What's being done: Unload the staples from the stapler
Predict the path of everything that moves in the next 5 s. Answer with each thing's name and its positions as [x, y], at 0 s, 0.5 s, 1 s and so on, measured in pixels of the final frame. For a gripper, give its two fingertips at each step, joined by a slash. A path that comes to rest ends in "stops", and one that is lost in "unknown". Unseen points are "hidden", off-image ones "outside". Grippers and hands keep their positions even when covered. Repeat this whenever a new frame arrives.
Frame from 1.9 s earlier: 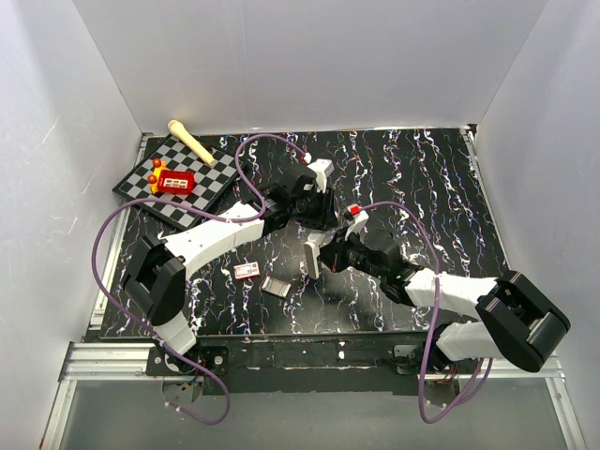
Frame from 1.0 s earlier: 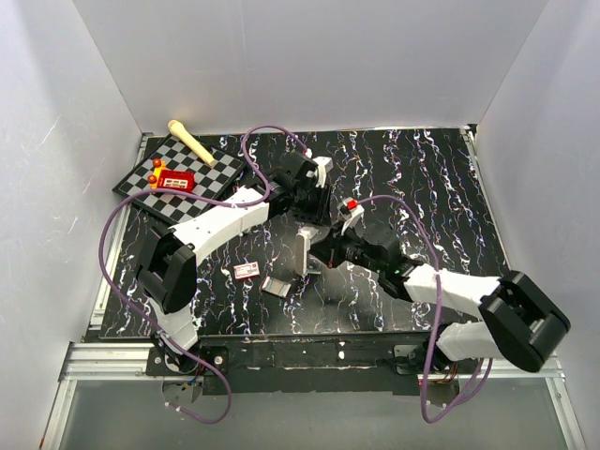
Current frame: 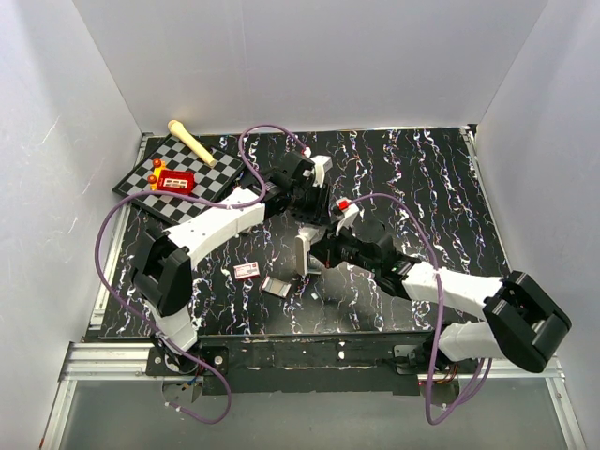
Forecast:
white stapler: [307, 245] [306, 235] [304, 227] [304, 218] [306, 215] [307, 226] [313, 236] [314, 240] [315, 243] [324, 246] [324, 226]
robot's left gripper: [321, 221]/[329, 223] [325, 210]/[332, 213] [316, 196]/[323, 199] [315, 192]/[322, 194] [313, 199]/[320, 201] [320, 214]/[326, 218] [330, 225]/[332, 231] [332, 231]/[333, 238] [336, 241]/[334, 250] [342, 244]/[341, 253] [341, 223]/[346, 230]
robot's right gripper: [307, 247]/[307, 247] [330, 241]/[330, 241] [319, 274]/[319, 274] [297, 278]/[297, 278] [313, 242]/[313, 242] [340, 245]/[340, 245] [338, 248]/[338, 248] [332, 244]/[332, 244] [328, 246]/[328, 246] [338, 250]/[338, 250] [363, 231]/[363, 231]

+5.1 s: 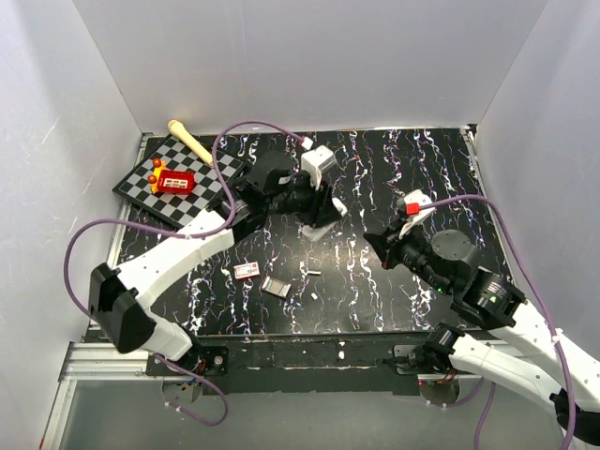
white stapler: [323, 218] [294, 206] [281, 209] [276, 216] [279, 222] [279, 222] [279, 222] [278, 220] [278, 212] [286, 215] [282, 216]
robot's left gripper: [334, 209]/[340, 215] [295, 193]/[303, 195] [271, 186]/[279, 188] [272, 209]/[280, 209] [273, 214]/[288, 216] [273, 206]/[290, 208] [275, 206]/[287, 208] [277, 208]/[284, 209] [276, 196]/[284, 197] [286, 205]/[293, 207] [284, 202]/[292, 204]
robot's right gripper: [364, 232]/[364, 232] [351, 248]/[351, 248] [347, 251]/[347, 251] [346, 252]/[346, 252] [344, 254]/[344, 254] [344, 254]/[344, 254] [342, 255]/[342, 255] stops

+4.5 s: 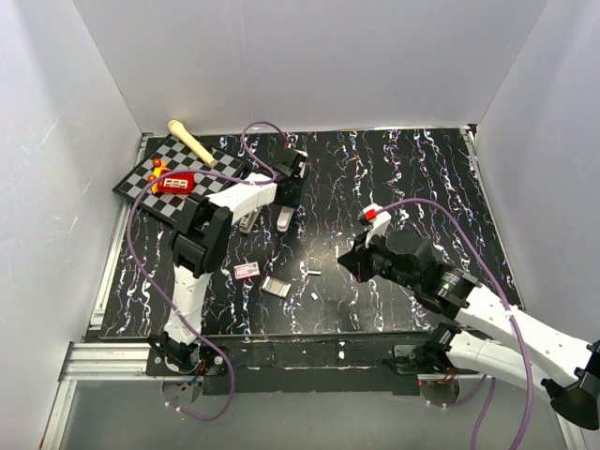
robot's left gripper: [286, 205]/[293, 206] [285, 203]/[292, 204] [278, 204]/[286, 206] [266, 206]/[283, 210] [261, 186]/[282, 188] [261, 235]/[268, 235] [281, 257]/[282, 257] [277, 260]/[278, 260] [275, 264]/[276, 264] [274, 265]/[275, 265] [273, 269]/[274, 269]
robot's right gripper: [338, 258]/[338, 258] [338, 257]/[338, 257] [338, 258]/[338, 258] [337, 259]/[338, 258] [326, 266]/[333, 260] [311, 292]/[313, 291] [297, 304]/[297, 304] [285, 304]/[285, 304] [284, 307]/[284, 307] [284, 307]/[284, 307] [288, 303]/[288, 303]

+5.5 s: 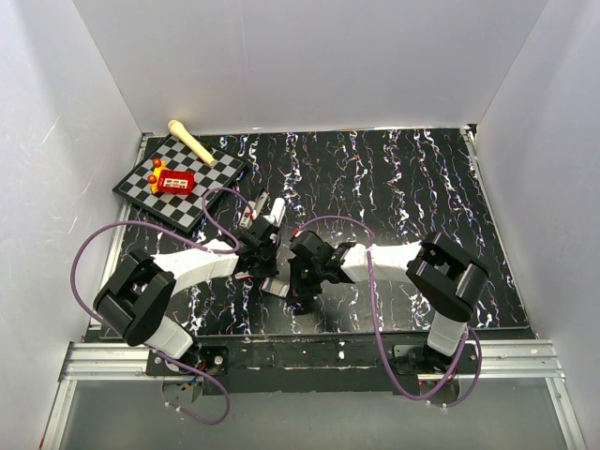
staple box tray: [276, 288] [277, 294] [277, 299] [279, 300] [282, 301] stops
robot's left gripper: [273, 275]/[274, 275] [272, 284]/[274, 284] [270, 289]/[271, 289] [270, 288]/[271, 288] [280, 284]/[281, 284] [290, 290]/[291, 290] [269, 265]/[280, 267] [255, 254]/[275, 257] stops
robot's right gripper: [288, 300]/[288, 300] [289, 296]/[289, 296] [294, 289]/[294, 289] [307, 273]/[317, 270] [321, 269]/[333, 261] [321, 273]/[332, 262] [315, 280]/[326, 262] [310, 278]/[318, 261] [314, 279]/[321, 263] [310, 278]/[315, 264] [310, 277]/[312, 273]

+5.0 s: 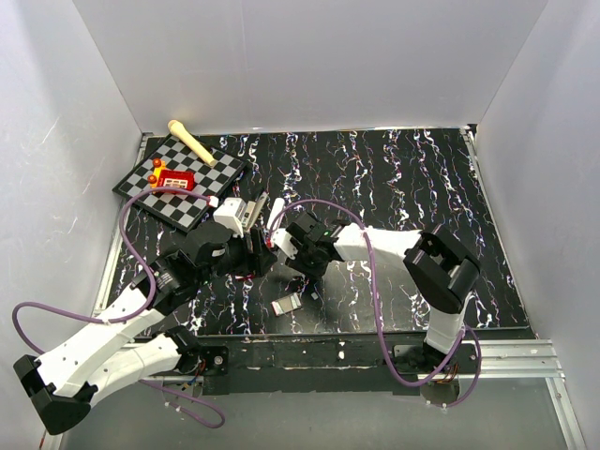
robot's left gripper: [254, 253]/[276, 256] [253, 253]/[274, 256] [241, 247]/[263, 249] [236, 244]/[259, 247] [236, 247]/[259, 251] [237, 248]/[259, 252] [234, 248]/[257, 252] stops
robot's right gripper: [310, 277]/[312, 272] [316, 276]/[317, 274] [305, 273]/[307, 271] [285, 290]/[287, 288] [286, 295]/[288, 294] [286, 297]/[288, 296] [284, 301]/[287, 300] stops

